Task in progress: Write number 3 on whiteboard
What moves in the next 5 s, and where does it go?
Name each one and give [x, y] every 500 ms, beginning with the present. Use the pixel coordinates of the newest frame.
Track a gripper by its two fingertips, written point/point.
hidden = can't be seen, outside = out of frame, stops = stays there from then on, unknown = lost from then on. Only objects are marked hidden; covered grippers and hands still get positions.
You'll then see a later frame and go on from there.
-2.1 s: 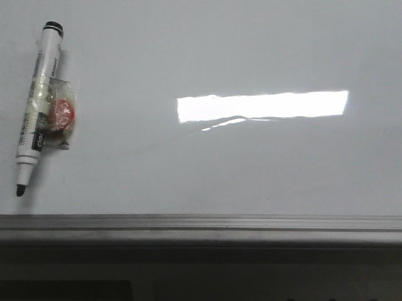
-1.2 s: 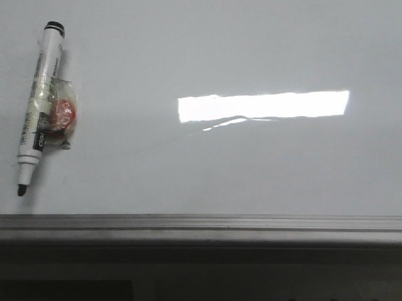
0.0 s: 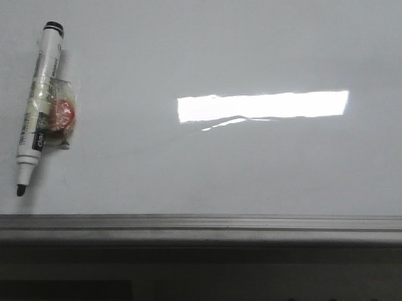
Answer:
white marker with taped red magnet: [41, 107] [41, 107] [41, 107] [41, 107] [45, 108] [76, 90] [107, 71] [123, 80] [125, 82] [128, 61] [152, 0]
left gripper: outside outside outside [48, 128]/[13, 110] [69, 133]/[33, 114] [86, 124]/[55, 99] [103, 115]/[77, 84] [116, 129]/[93, 90] [103, 144]/[85, 92] [74, 169]/[63, 92] outside
right gripper: outside outside outside outside outside outside [250, 64]/[263, 100] [132, 45]/[152, 74] [127, 41]/[152, 62] [135, 36]/[157, 58] outside

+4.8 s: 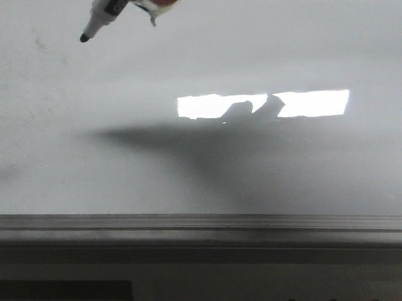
white marker with taped red magnet: [138, 0] [171, 0] [211, 6] [204, 42] [170, 79] [138, 73] [107, 68] [96, 69] [74, 81] [52, 93] [56, 98]
left gripper: outside outside outside outside outside outside [119, 125]/[79, 89] [111, 120]/[71, 95] [94, 122]/[43, 73] [77, 124]/[16, 51] outside
right gripper: outside outside outside [213, 9]/[237, 11] [172, 49]/[200, 49] [140, 42]/[171, 41] [107, 35]/[143, 33] [77, 31]/[179, 22] outside outside outside

